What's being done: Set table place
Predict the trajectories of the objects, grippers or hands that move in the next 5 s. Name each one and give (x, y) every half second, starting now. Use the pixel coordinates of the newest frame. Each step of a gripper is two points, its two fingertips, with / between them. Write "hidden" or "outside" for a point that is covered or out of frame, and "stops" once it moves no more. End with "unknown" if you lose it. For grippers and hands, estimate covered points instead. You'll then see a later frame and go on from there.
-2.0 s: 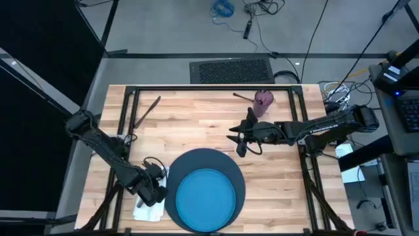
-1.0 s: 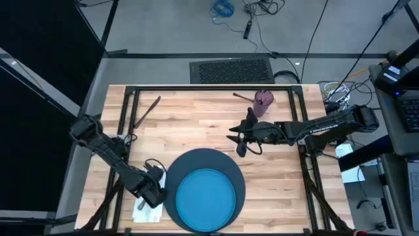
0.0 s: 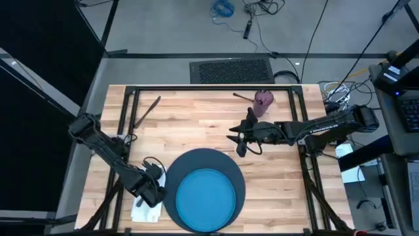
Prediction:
left gripper: (149, 190)/(147, 188) (150, 193)/(147, 191) (152, 194)/(147, 192) (155, 194)/(147, 188) (164, 180)/(158, 172) (169, 139)/(166, 130) (157, 105)/(151, 98) (151, 106)/(144, 100) (152, 109)/(144, 104) (152, 112)/(145, 106) (153, 113)/(146, 108)
right gripper: (226, 136)/(228, 129) (227, 137)/(229, 130) (227, 138)/(230, 131) (227, 138)/(230, 131) (227, 138)/(230, 132) (228, 141)/(230, 133) (230, 142)/(232, 135) stops

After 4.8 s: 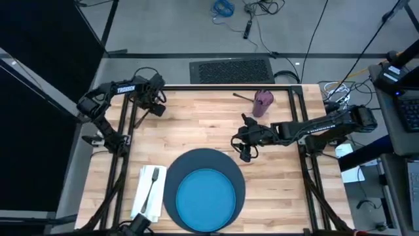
dark table knife: (147, 112) (147, 112) (150, 113) (155, 117) (156, 118) (156, 118) (156, 118) (156, 118) (158, 119) (170, 117) (180, 116)
left gripper: (153, 113)/(145, 108) (153, 113)/(147, 108) (153, 113)/(150, 110) (158, 117)/(155, 113) (158, 118)/(155, 113) (157, 119)/(154, 112) (158, 121)/(155, 113) (159, 120)/(156, 115) (160, 120)/(158, 117) (170, 118)/(168, 115) (180, 118)/(178, 116)

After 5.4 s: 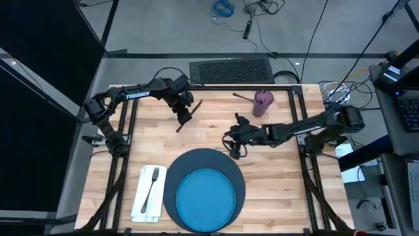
dark table knife: (189, 116) (196, 125) (198, 127) (199, 127) (201, 127) stops
left gripper: (189, 119)/(187, 116) (190, 127)/(188, 123) (190, 128)/(188, 123) (193, 133)/(191, 127) (196, 132)/(194, 128) (198, 132)/(195, 127) stops
right gripper: (223, 141)/(224, 134) (212, 132)/(214, 126) (211, 130)/(213, 124) (210, 135)/(212, 128) (217, 137)/(218, 130) stops

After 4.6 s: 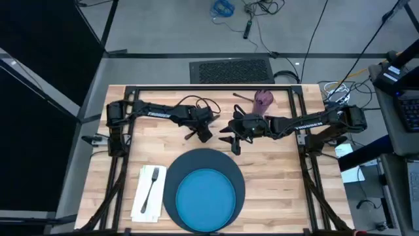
right gripper: (218, 138)/(219, 131) (219, 138)/(219, 131) (219, 138)/(219, 131) (219, 138)/(219, 131) (219, 138)/(219, 131) (219, 138)/(219, 131) (219, 138)/(219, 131) (220, 135)/(221, 128) (223, 126)/(226, 119) (226, 125)/(228, 118) (228, 125)/(231, 118)

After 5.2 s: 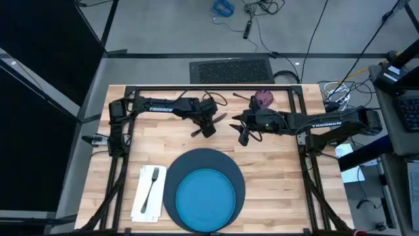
dark table knife: (209, 125) (209, 125) (210, 126) (210, 126) (210, 126) (210, 126) (210, 126) (212, 126) (217, 130) (220, 133) (220, 133)
left gripper: (206, 128)/(204, 126) (206, 130)/(203, 126) (206, 132)/(201, 126) (202, 136)/(197, 130) (199, 137)/(194, 132) (199, 137)/(194, 132) (198, 136)/(195, 132) (200, 136)/(197, 132) (205, 140)/(203, 136) (209, 138)/(205, 133) (196, 127)/(193, 119)
right gripper: (229, 125)/(232, 117) (230, 124)/(233, 117) (231, 123)/(234, 116) (231, 123)/(234, 116) (231, 123)/(234, 116) (231, 123)/(234, 116) (231, 123)/(234, 116) (231, 123)/(234, 116) (231, 125)/(234, 119) (230, 134)/(232, 127) (223, 139)/(223, 132)

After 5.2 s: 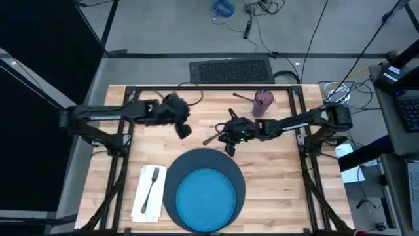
dark table knife: (220, 133) (217, 133) (217, 135) (223, 137) (224, 137) (224, 137) (224, 137) (230, 140) (238, 155) (245, 176) (251, 192)
left gripper: (188, 121)/(185, 113) (185, 123)/(182, 116) (185, 125)/(182, 119) (185, 127)/(181, 121) (186, 128)/(181, 121) (186, 128)/(181, 121) (186, 128)/(181, 121) (185, 128)/(181, 122) (183, 130)/(179, 123) stops
right gripper: (219, 140)/(219, 132) (213, 139)/(211, 134) (218, 139)/(215, 136) (224, 140)/(224, 137) (225, 140)/(226, 137) (226, 140)/(227, 137) (227, 140)/(228, 137) (232, 142)/(234, 140) (240, 159)/(242, 157) (246, 180)/(248, 178) (251, 197)/(253, 195)

